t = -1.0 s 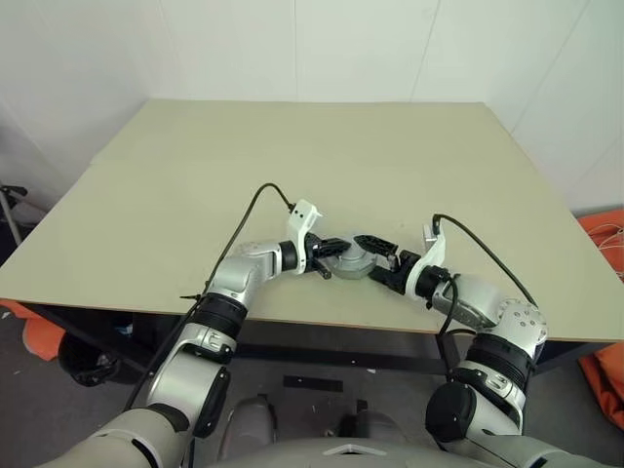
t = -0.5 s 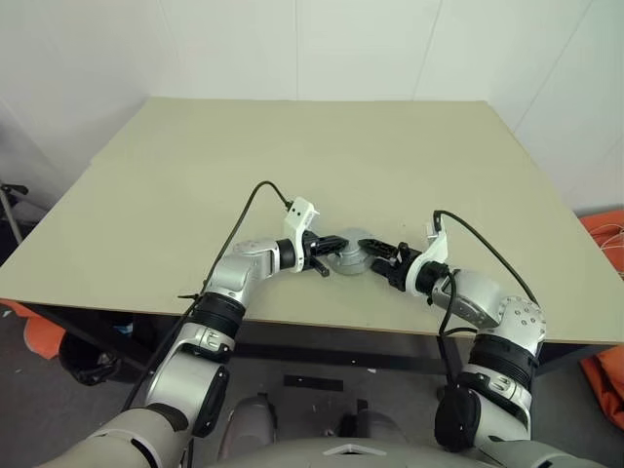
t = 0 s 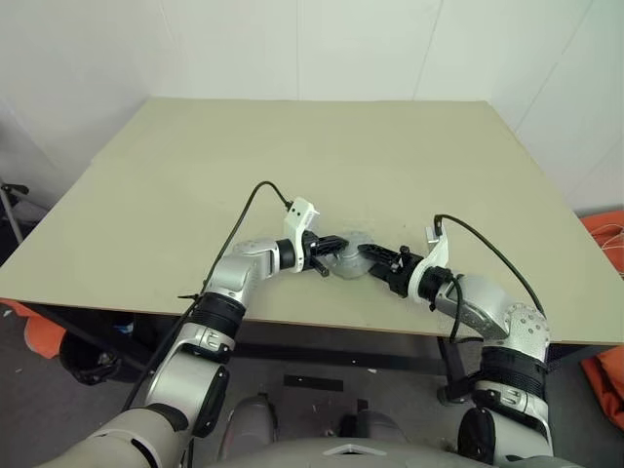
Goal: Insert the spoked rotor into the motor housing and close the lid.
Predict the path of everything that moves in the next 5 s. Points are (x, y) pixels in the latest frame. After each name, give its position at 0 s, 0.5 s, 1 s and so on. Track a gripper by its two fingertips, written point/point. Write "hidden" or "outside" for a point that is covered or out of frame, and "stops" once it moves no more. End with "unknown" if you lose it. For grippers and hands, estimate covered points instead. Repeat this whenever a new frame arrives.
grey round motor housing with lid: (351, 254) (351, 255) (355, 253) (357, 246) (339, 218) (320, 209) (317, 213) (315, 214) (313, 213) (306, 212) (271, 203)
left gripper: (349, 241)/(344, 246) (349, 241)/(344, 246) (348, 232)/(343, 238) (300, 213)/(297, 219) (279, 229)/(278, 239) (284, 210)/(287, 234) (297, 198)/(297, 227) (305, 193)/(303, 221) (305, 198)/(303, 218) (299, 197)/(296, 217) (264, 189)/(263, 209)
right gripper: (357, 247)/(359, 265) (356, 248)/(358, 266) (362, 245)/(364, 263) (366, 238)/(367, 256) (348, 213)/(350, 232) (330, 203)/(332, 224) (326, 205)/(328, 226) (324, 206)/(326, 227) (326, 203)/(330, 227) (335, 200)/(341, 230) (346, 208)/(356, 237)

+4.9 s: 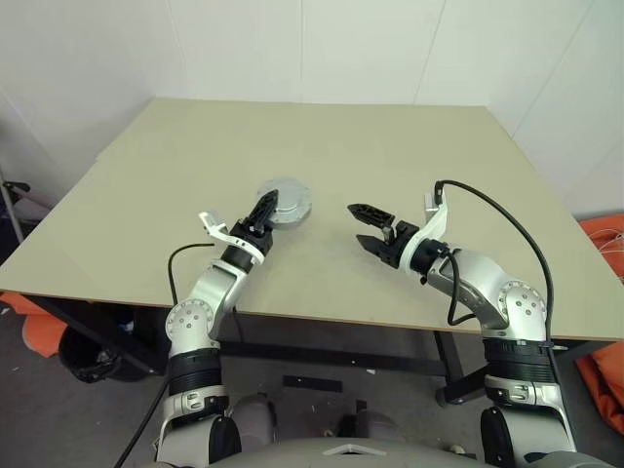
grey round motor housing with lid: (284, 203) (218, 202) (202, 218) (199, 226) (200, 229) (201, 231) (202, 234) (198, 236) (194, 240) stops
left gripper: (277, 189)/(276, 210) (210, 189)/(213, 209) (194, 205)/(198, 223) (192, 213)/(197, 231) (194, 214)/(198, 234) (195, 215)/(199, 237) (197, 216)/(201, 240) (195, 220)/(200, 244) (193, 227)/(198, 250) (192, 234)/(197, 256) (245, 225)/(229, 236)
right gripper: (347, 207)/(356, 236) (344, 213)/(356, 240) (342, 216)/(355, 242) (341, 216)/(354, 242) (341, 215)/(354, 241) (340, 215)/(353, 241) (339, 215)/(352, 240) (338, 213)/(351, 238) (337, 212)/(351, 238) (336, 213)/(349, 237) (345, 222)/(367, 232)

